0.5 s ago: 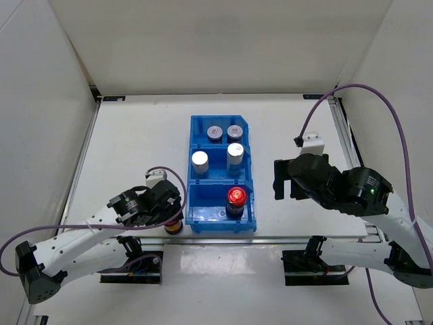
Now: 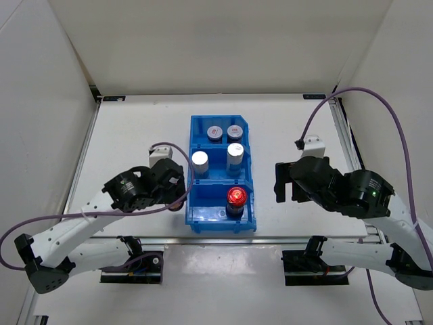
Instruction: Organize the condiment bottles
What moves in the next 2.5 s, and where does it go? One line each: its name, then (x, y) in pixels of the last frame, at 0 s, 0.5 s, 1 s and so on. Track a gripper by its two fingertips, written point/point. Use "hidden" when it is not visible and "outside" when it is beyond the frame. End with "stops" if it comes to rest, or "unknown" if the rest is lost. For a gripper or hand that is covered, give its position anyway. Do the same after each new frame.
red-capped dark sauce bottle: (175, 198) (192, 182) (199, 192) (206, 201) stops
robot's left gripper: (163, 194)/(184, 192) (180, 177)/(201, 178) (198, 192)/(217, 194) (198, 193)/(220, 195) (160, 151)/(187, 155) (138, 176)/(164, 181)
robot's right gripper: (275, 187)/(304, 183) (277, 188)/(306, 184) (275, 195)/(304, 190) (271, 204)/(299, 199) (276, 202)/(304, 196) (283, 195)/(311, 188)

